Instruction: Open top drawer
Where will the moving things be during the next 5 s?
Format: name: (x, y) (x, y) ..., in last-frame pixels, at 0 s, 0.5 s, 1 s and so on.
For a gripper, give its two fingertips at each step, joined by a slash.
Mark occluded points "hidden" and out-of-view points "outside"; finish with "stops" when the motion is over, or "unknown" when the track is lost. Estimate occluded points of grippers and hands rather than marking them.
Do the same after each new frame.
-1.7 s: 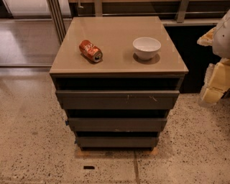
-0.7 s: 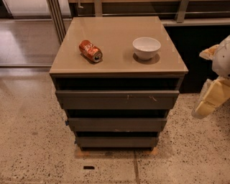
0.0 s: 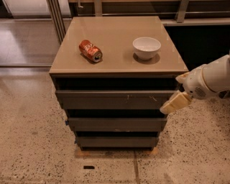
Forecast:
robot gripper with yellow fingers: (176, 78)/(162, 111) (170, 88)/(165, 99) (167, 92)/(167, 94) (167, 93)/(167, 95) (163, 100)/(162, 103) (158, 105)/(157, 108) (158, 103)/(157, 105) (155, 101)/(154, 103) (150, 98)/(150, 100) (148, 96)/(147, 98) (146, 94)/(145, 96)

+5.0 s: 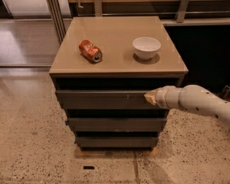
robot gripper with yellow fingers: (146, 94)/(145, 96) (146, 89)/(146, 91) (147, 88)/(146, 89) (147, 88)/(147, 89) (147, 88)/(146, 89) (145, 85)/(144, 87) (144, 83)/(143, 84) (144, 82)/(142, 83) (144, 83)/(142, 85) (145, 85)/(144, 87) (151, 87)/(150, 89)

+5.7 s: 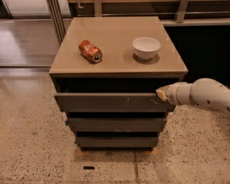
gray drawer: (118, 100) (118, 100) (118, 100) (118, 100) (118, 100) (118, 100) (118, 101) (118, 102) (118, 103) (117, 104) (117, 105)
robot gripper with yellow fingers: (157, 89)/(157, 91) (157, 89)/(156, 91) (154, 82)/(153, 84) (152, 84)/(151, 85) (151, 86)/(150, 87) (149, 87)/(149, 88) (149, 88)/(148, 89) (149, 90)/(148, 91) (149, 91)/(148, 92) (149, 93)/(149, 94) (150, 95)/(149, 97)

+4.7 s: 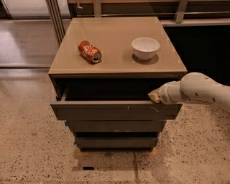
gray drawer: (117, 105) (117, 106) (118, 108) (118, 110) (118, 112) (118, 114) (117, 116) stops
robot gripper with yellow fingers: (149, 93)/(149, 95) (151, 96)/(150, 98) (152, 100)/(151, 102) (153, 104)/(152, 106) (154, 108)/(153, 110) (156, 111)/(155, 113) (157, 115)/(156, 118) (158, 113)/(158, 115) (160, 110)/(159, 112) (165, 99)/(164, 101) (164, 99)/(163, 101)

